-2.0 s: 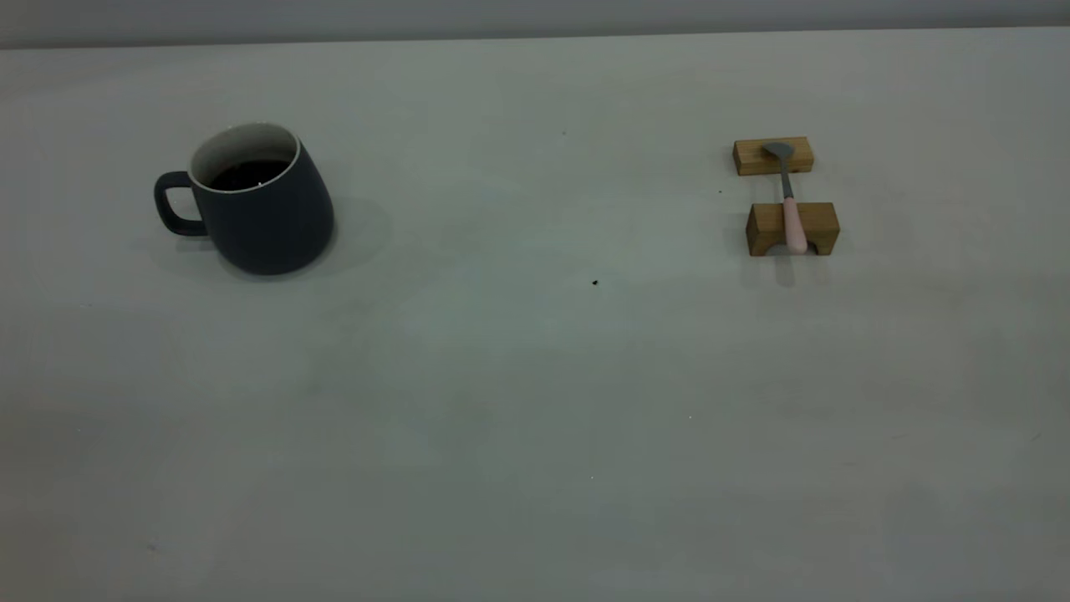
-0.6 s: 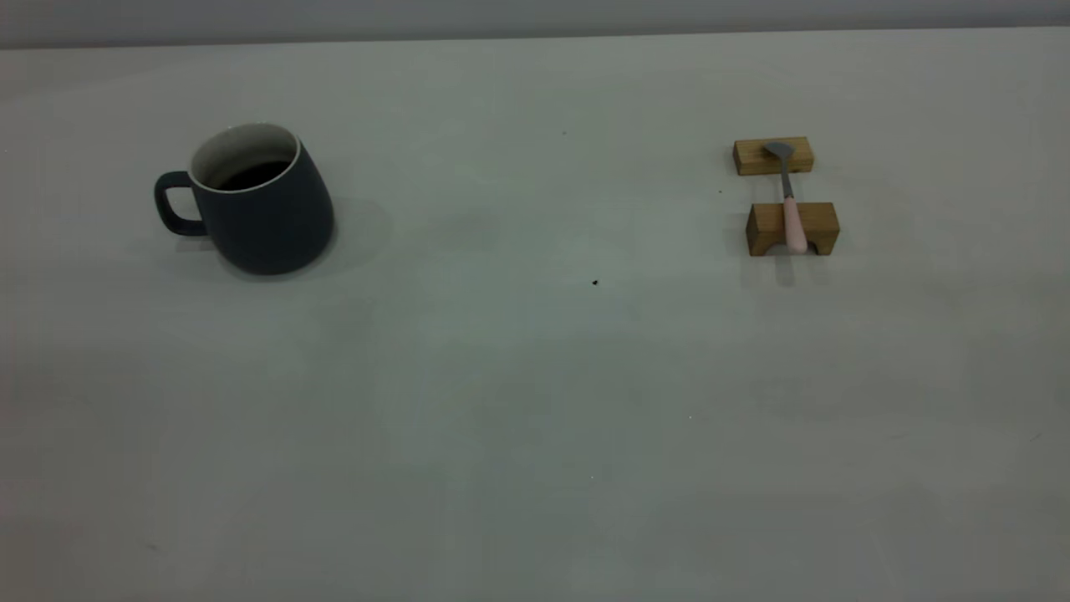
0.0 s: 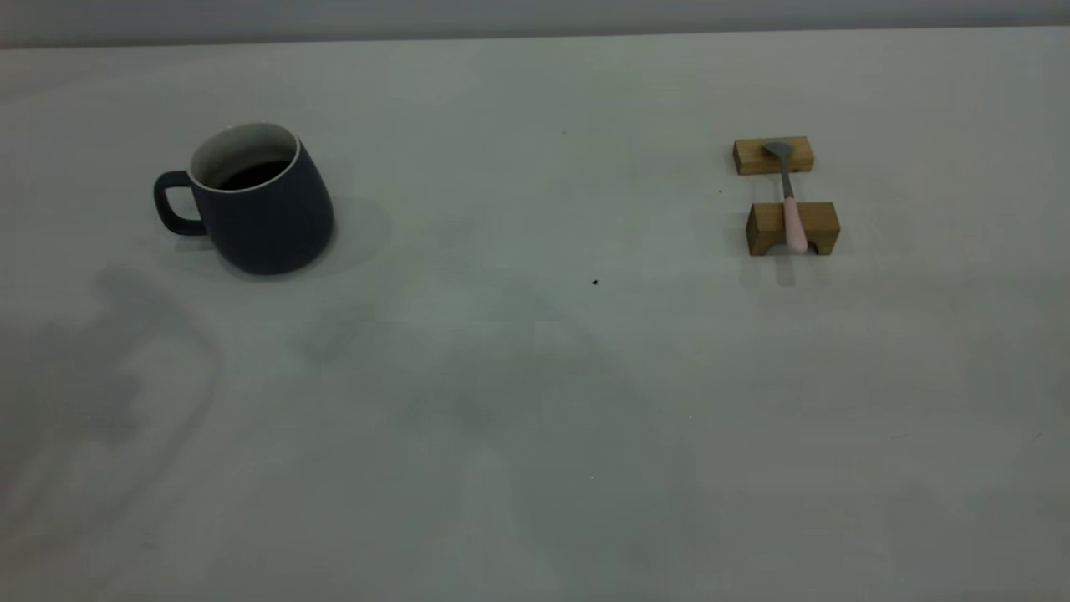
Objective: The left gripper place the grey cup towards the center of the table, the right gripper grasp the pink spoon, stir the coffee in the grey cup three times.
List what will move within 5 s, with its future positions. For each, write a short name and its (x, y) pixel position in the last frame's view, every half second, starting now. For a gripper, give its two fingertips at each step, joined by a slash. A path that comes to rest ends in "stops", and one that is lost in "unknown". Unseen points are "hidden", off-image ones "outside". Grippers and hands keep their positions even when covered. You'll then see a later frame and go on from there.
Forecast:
dark grey cup: (252, 199) (252, 199) (252, 199) (256, 199) (349, 207) (459, 224) (493, 224) stops
robot's left gripper: outside (104, 112)/(119, 161) (142, 141)/(138, 191) (183, 167)/(175, 205) (278, 180)/(272, 199) (404, 192)/(399, 215) (425, 182)/(414, 234) outside outside outside outside

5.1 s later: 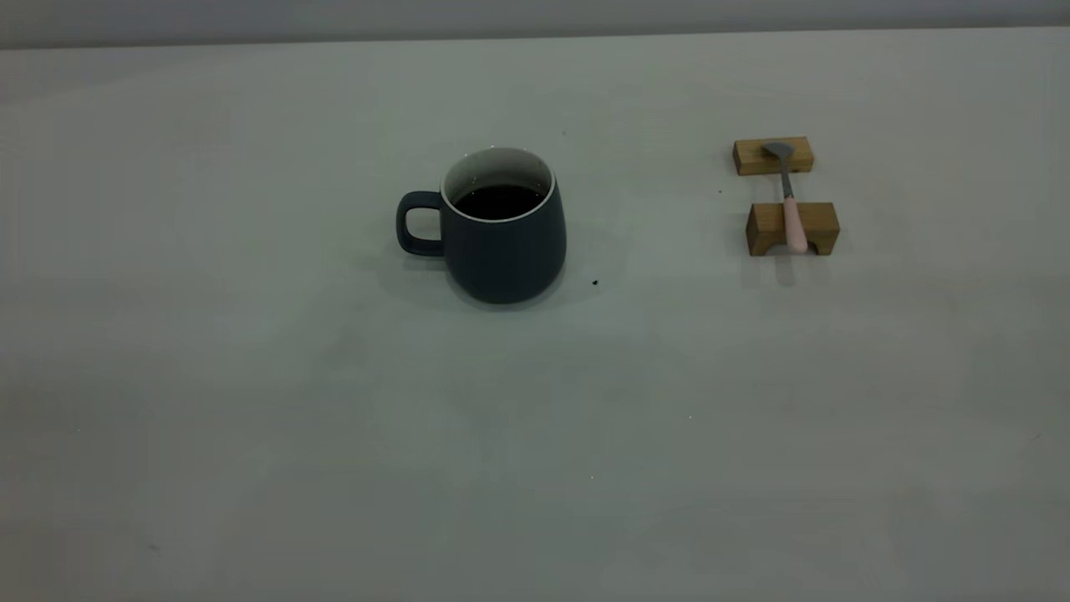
robot's right gripper: outside outside outside outside outside (964, 51)/(1057, 59) (821, 190)/(897, 189) (777, 231)/(849, 223) (772, 236)/(841, 227) (783, 234)/(830, 228) (818, 231)/(828, 230)

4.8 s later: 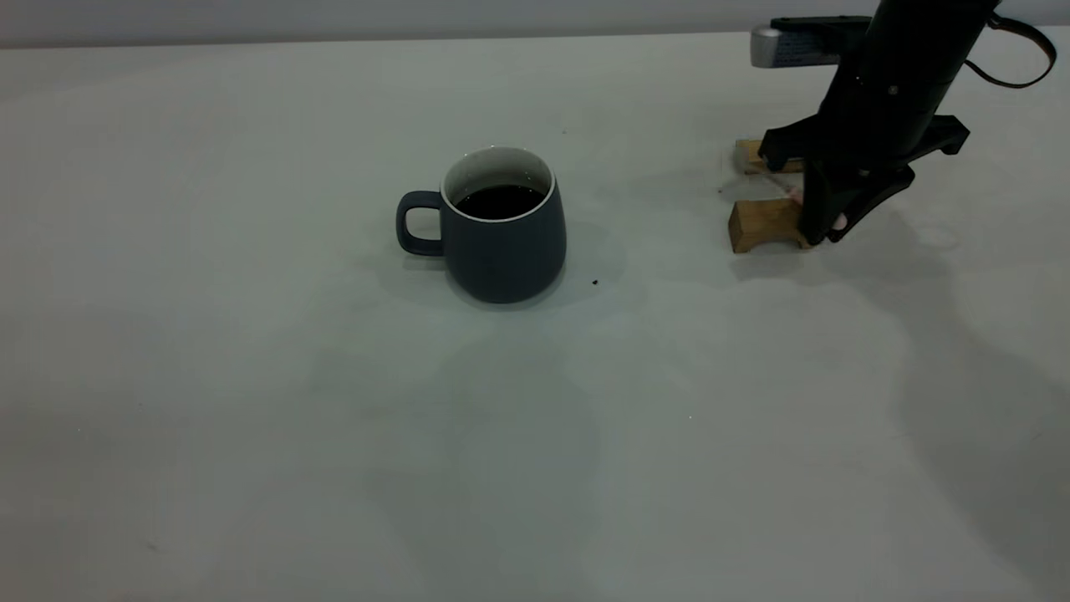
pink-handled spoon: (789, 189) (797, 182) hidden hidden (396, 35) (456, 88) (487, 142) (495, 136) (496, 123) (484, 128) (480, 138)
flat wooden block: (776, 155) (809, 152) stops
robot's right gripper: (810, 234)/(827, 231) (807, 121)/(818, 121) outside outside outside outside (450, 70)/(447, 78) (489, 78)/(488, 85) (466, 66)/(465, 76) (468, 73)/(465, 79) (492, 95)/(492, 105)

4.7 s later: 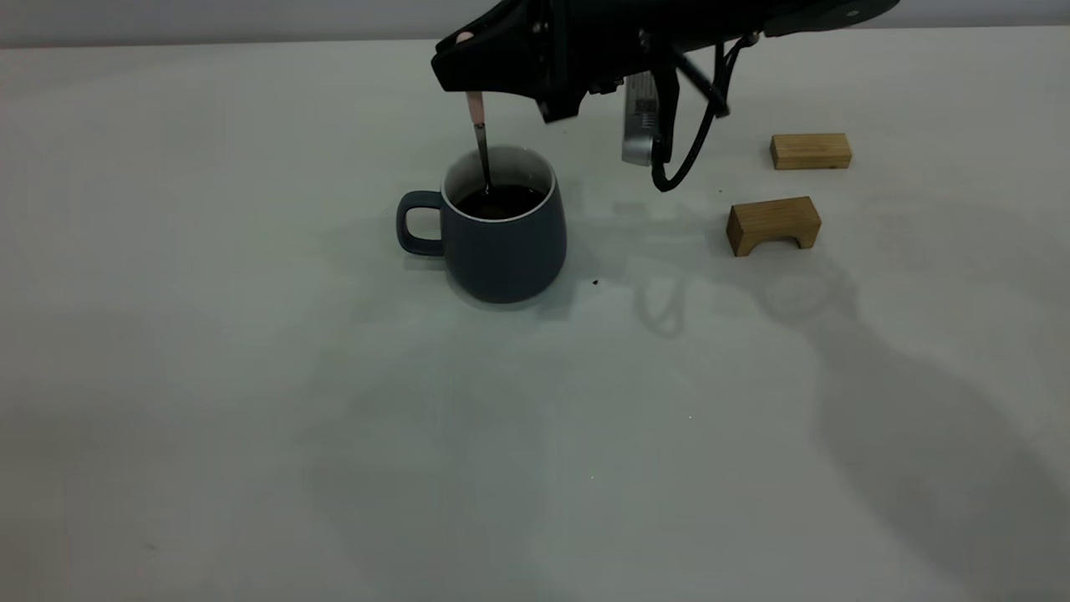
pink-handled spoon: (480, 130) (481, 142) (481, 154) (474, 176) (467, 199) stops
robot's right gripper: (448, 61)/(446, 70) (493, 112)/(493, 120) (449, 91)/(447, 100) (458, 119)/(460, 144) (441, 53)/(460, 133) outside outside outside outside outside outside

